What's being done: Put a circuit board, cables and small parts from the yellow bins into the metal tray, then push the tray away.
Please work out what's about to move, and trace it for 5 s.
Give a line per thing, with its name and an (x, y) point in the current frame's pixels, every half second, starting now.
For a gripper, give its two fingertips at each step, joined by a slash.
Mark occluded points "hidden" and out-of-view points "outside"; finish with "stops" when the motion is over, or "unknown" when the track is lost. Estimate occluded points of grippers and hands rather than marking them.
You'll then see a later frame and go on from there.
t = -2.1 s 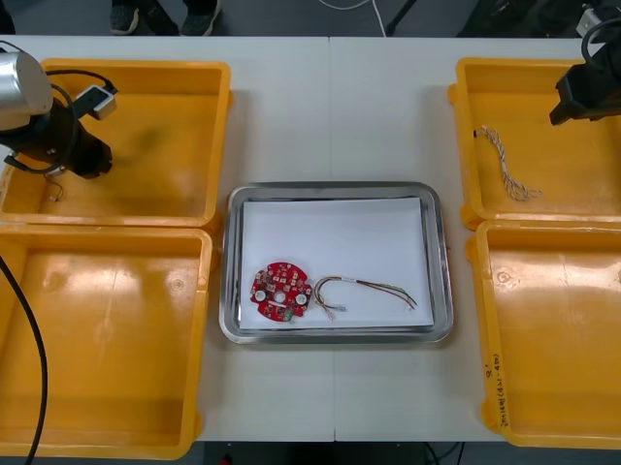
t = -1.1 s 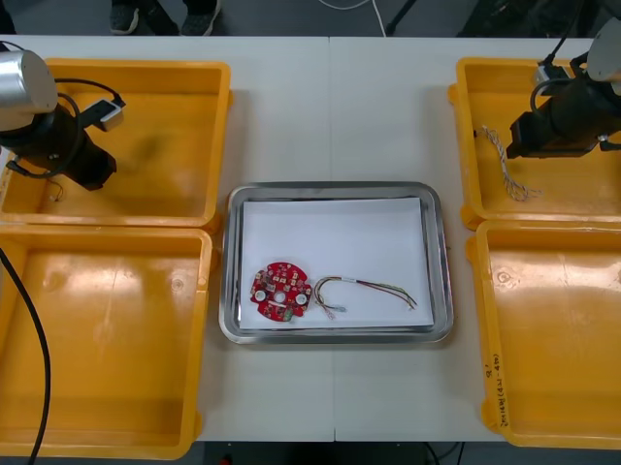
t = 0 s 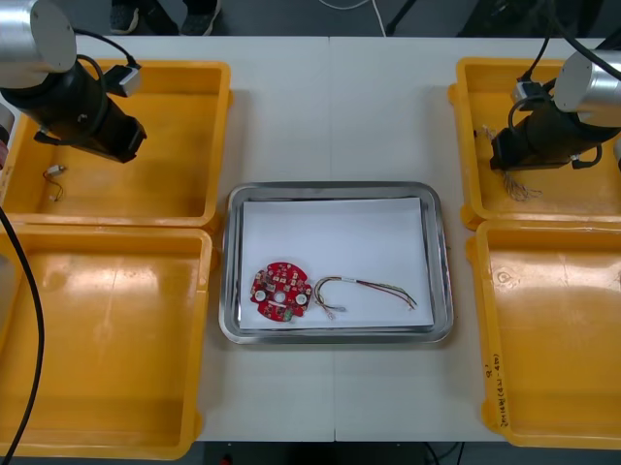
small silver motor with wire: hidden hidden (144, 160) (144, 160) (144, 160) (144, 160) (144, 160) (145, 160) (146, 161) (146, 163) (146, 127)
white twisted cable with black plug: (505, 166) (505, 166) (507, 164) (521, 147) (558, 127) (558, 120) (539, 133) (512, 151) (494, 168) stops
robot's left gripper: (127, 155)/(127, 155) (148, 162)/(147, 162) (160, 165)/(134, 159) (140, 158)/(113, 152) (134, 137)/(105, 142) (132, 132)/(104, 141) (147, 148)/(120, 156) (144, 152)/(132, 156) (141, 154)/(135, 156) (140, 153)/(134, 155) (139, 120)/(132, 122)
robot's right gripper: (494, 165)/(521, 164) (497, 171)/(515, 170) (506, 169)/(506, 169) (521, 150)/(522, 150) (557, 128)/(558, 128) (553, 123)/(554, 123) (544, 131)/(545, 131) (507, 159)/(508, 158) (495, 171)/(495, 170) stops

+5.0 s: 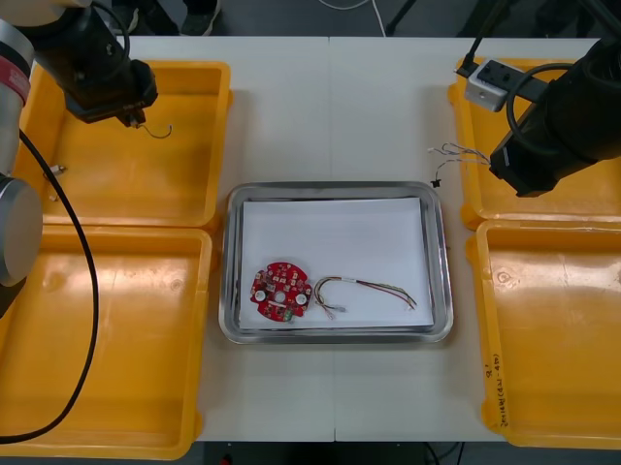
small silver motor with wire: (146, 127) (174, 122) (206, 130) (254, 188) (274, 225) (277, 240) stops
white twisted cable with black plug: (492, 169) (492, 169) (492, 169) (492, 169) (492, 169) (492, 169) (492, 169) (486, 172) (457, 187) (428, 203) (402, 216)
robot's left gripper: (139, 120)/(132, 122) (144, 120)/(137, 122) (205, 111)/(197, 111) (249, 174)/(242, 173) (271, 210)/(264, 209) (275, 227)/(268, 226) (282, 229)/(262, 226) (290, 217)/(261, 212) (271, 182)/(241, 182) (225, 152)/(193, 153) (172, 144)/(139, 148)
robot's right gripper: (495, 171)/(495, 170) (495, 171)/(496, 170) (495, 171)/(496, 170) (495, 171)/(496, 170) (495, 171)/(496, 170) (495, 171)/(496, 170) (495, 171)/(496, 170) (495, 171)/(496, 170) (489, 177)/(489, 176) (429, 198)/(429, 197) (405, 215)/(405, 214)

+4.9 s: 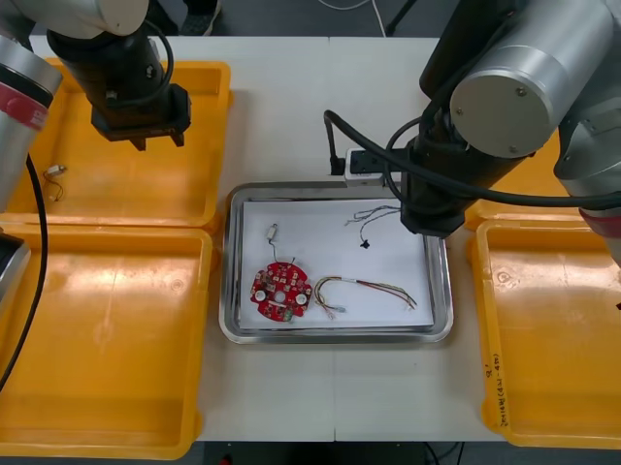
white twisted cable with black plug: (405, 215) (394, 220) (382, 224) (374, 229) (369, 233) stops
robot's left gripper: (179, 143)/(146, 146) (143, 149)/(110, 155) (110, 156)/(78, 165) (90, 139)/(67, 158) (83, 131)/(60, 151) (64, 152)/(40, 171) (55, 151)/(31, 169) (65, 152)/(47, 174) (68, 159)/(49, 180) (66, 156)/(51, 179) (68, 153)/(55, 177)
robot's right gripper: (407, 211)/(407, 211) (382, 220)/(382, 219) (373, 217)/(373, 216) (374, 223)/(374, 222) (375, 235)/(375, 235) (366, 242)/(369, 222) (367, 246)/(371, 219) (396, 238)/(401, 208) (414, 176)/(429, 147) (482, 151)/(512, 131) (554, 163)/(592, 158)

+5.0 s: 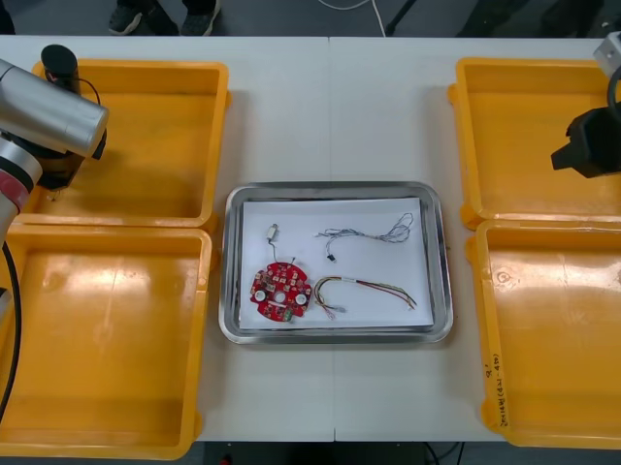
robot's left gripper: (68, 153)/(55, 177) (65, 160)/(52, 182) (58, 171)/(58, 171) (59, 169)/(59, 169) (67, 153)/(54, 175) (66, 173)/(51, 196) (66, 177)/(53, 198) (61, 187)/(61, 187) (63, 183)/(63, 183) (73, 171)/(73, 172) (108, 169)/(108, 169)
robot's right gripper: (554, 163)/(592, 158) (609, 186)/outside outside outside outside (618, 249)/outside (612, 241)/outside stops

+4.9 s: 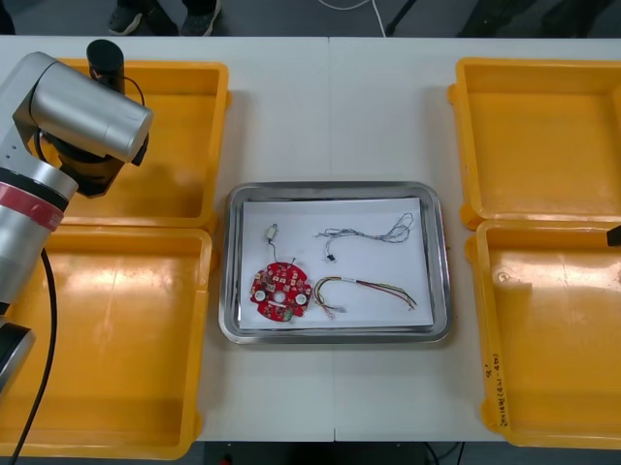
robot's left gripper: (101, 170)/(101, 171) (128, 163)/(128, 163) (132, 162)/(132, 163) (141, 152)/(122, 174) (141, 142)/(119, 163) (137, 139)/(106, 150) (141, 163)/(112, 162) (142, 166)/(114, 166) (139, 171)/(112, 172) (129, 173)/(123, 173) (130, 168)/(124, 168)

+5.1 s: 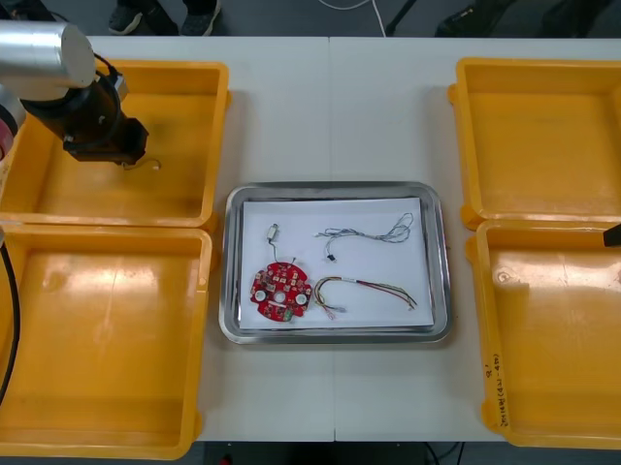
small silver motor with wire: (136, 162) (160, 138) (184, 113) (215, 123) (256, 183) (298, 215) (307, 232) hidden hidden (308, 231) (308, 231)
robot's left gripper: (131, 161)/(125, 161) (135, 99)/(128, 99) (158, 82)/(150, 83) (209, 127)/(201, 128) (245, 183)/(238, 184) (293, 213)/(286, 213) (304, 230)/(297, 230) (305, 226)/(298, 225) (302, 225)/(295, 224) (310, 224)/(280, 223) (289, 178)/(257, 182)

